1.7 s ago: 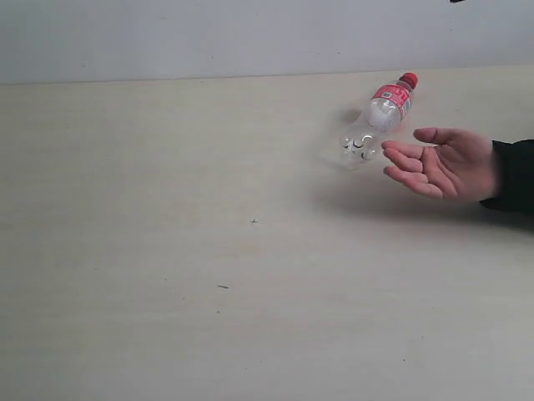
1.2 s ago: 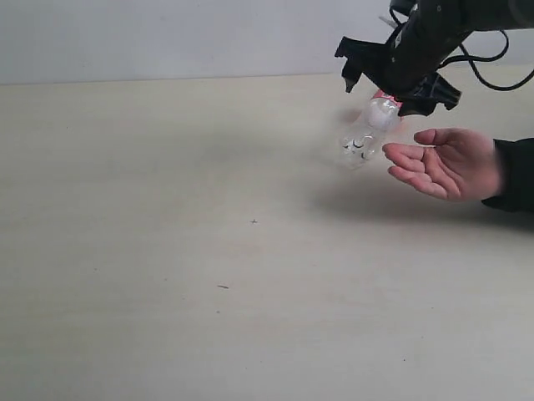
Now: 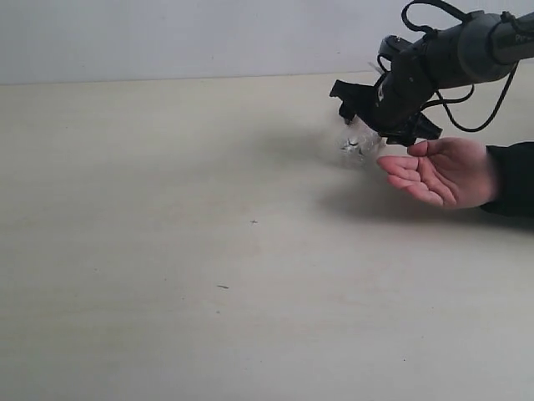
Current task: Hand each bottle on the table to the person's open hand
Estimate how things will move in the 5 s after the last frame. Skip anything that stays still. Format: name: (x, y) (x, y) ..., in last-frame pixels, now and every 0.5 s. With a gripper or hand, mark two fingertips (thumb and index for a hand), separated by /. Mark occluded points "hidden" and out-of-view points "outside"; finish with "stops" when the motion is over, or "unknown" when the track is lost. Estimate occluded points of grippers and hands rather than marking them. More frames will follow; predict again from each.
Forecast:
clear plastic bottle with red cap and label: (379, 119) (428, 82) (478, 44) (527, 7) (509, 52) (474, 101) (454, 132) (443, 150) stops
person's hand: (408, 150)/(377, 160) (409, 146)/(377, 156) (409, 143)/(376, 153) (410, 139)/(375, 149) (411, 135)/(378, 144) (412, 132)/(380, 138) (413, 131)/(380, 137) (415, 130)/(382, 136) (421, 129)/(386, 135) (425, 129)/(387, 135) (430, 129)/(388, 136)
robot's right gripper: (351, 121)/(390, 140) (355, 118)/(379, 131) (387, 13)/(420, 21) outside (496, 38)/outside (447, 116)/(486, 113) (427, 149)/(463, 146) (421, 164)/(456, 161) (420, 163)/(455, 160) (413, 160)/(457, 157) (406, 158)/(462, 154)

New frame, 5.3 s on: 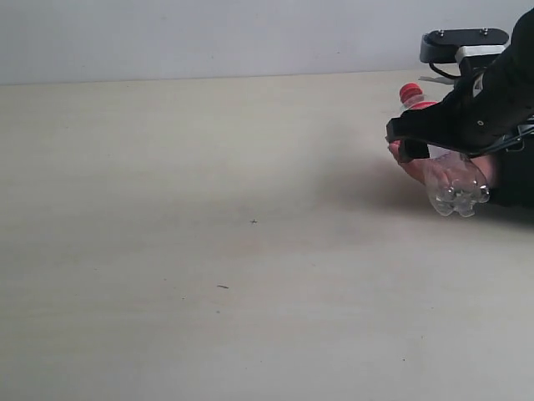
robot's right gripper: (403, 157)/(464, 153) (397, 146)/(470, 141) (417, 79)/(491, 81) (506, 7)/(507, 7) outside outside outside outside outside stops

